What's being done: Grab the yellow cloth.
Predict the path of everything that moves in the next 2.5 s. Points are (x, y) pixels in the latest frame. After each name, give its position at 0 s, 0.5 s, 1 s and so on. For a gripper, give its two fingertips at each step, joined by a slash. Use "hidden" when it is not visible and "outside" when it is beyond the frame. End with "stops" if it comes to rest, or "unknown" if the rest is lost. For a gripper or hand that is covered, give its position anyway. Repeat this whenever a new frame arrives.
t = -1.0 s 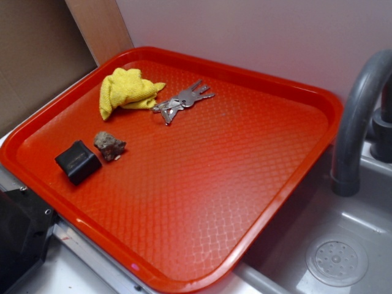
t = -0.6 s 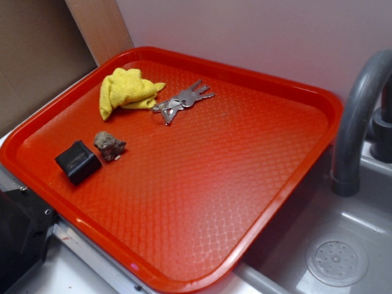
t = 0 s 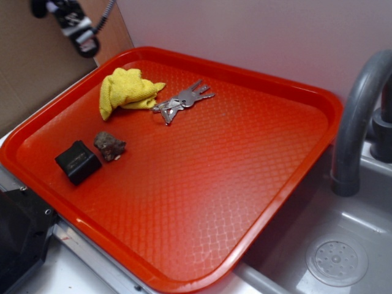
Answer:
yellow cloth: (127, 91) (127, 91) (127, 91) (120, 83) (114, 76) (108, 68)
robot gripper: (91, 55)/(40, 15) (100, 59)/(53, 22) (121, 95)/(85, 63) (116, 90)/(80, 59) (111, 86)/(76, 55) (106, 81)/(72, 51)

